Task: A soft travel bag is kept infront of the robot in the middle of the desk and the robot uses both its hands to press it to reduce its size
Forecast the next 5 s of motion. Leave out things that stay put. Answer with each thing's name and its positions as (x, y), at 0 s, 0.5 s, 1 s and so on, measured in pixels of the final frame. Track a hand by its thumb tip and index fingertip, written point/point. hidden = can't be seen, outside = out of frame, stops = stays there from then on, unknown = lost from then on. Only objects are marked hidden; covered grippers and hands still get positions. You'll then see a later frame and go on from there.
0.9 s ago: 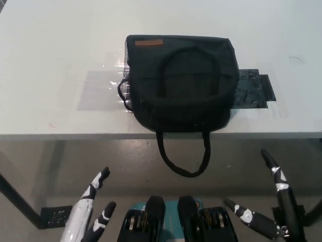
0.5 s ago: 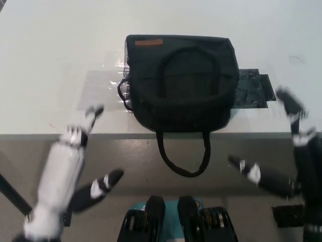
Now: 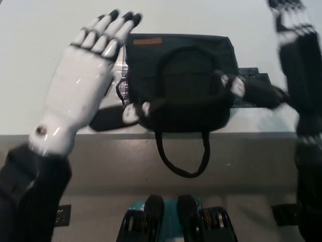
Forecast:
black soft travel bag: (181, 85) (181, 85) (181, 85) (181, 85) (181, 86) (181, 95) (179, 100) (178, 100) (179, 96) stops
left robot hand: (164, 101)/(139, 16) (175, 44)/(153, 3) (197, 13)/(175, 0) (201, 26)/(176, 8) (181, 47)/(156, 27) (178, 75)/(152, 59) (177, 103)/(154, 76) (175, 110)/(153, 79) (184, 77)/(162, 45) (198, 18)/(165, 0) (166, 111)/(146, 60)
right robot hand: (215, 74)/(268, 0) (197, 53)/(230, 0) (189, 56)/(210, 0) (186, 66)/(204, 9) (184, 75)/(205, 27) (181, 97)/(204, 56) (179, 110)/(199, 71) (177, 111)/(194, 71) (187, 83)/(208, 34) (201, 30)/(247, 0) (226, 98)/(270, 22)

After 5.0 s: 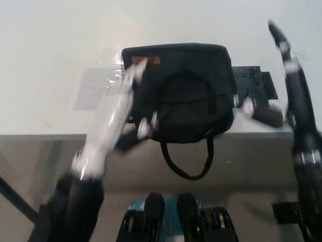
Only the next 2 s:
left robot hand: (166, 111)/(146, 60) (117, 241)/(116, 201) (107, 241)/(103, 214) (102, 241)/(100, 204) (99, 241)/(97, 201)
right robot hand: (226, 98)/(270, 22) (247, 241)/(273, 179) (244, 241)/(263, 207) (250, 241)/(272, 198) (250, 241)/(273, 194)

